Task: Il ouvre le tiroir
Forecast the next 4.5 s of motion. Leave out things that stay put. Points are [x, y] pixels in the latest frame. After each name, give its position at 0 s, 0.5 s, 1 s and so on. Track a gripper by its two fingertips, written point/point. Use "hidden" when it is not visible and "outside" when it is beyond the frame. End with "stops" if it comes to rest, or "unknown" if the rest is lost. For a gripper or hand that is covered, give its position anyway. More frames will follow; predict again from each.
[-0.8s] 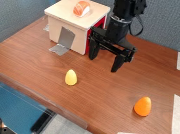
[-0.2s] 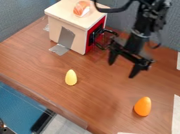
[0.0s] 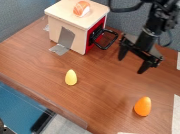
wooden drawer with red front and black handle: [84, 30] [84, 30] [84, 30] [84, 30] [84, 30] [84, 30] [88, 31] [99, 36] [107, 40] [109, 41]
black robot gripper: [120, 60]/[139, 73] [126, 50]/[142, 64] [126, 37]/[139, 50] [114, 36]/[128, 47] [107, 39]/[119, 48] [106, 43]/[114, 48] [112, 48]/[117, 51] [125, 55]/[129, 57] [134, 57]/[139, 60] [137, 59]/[142, 62]

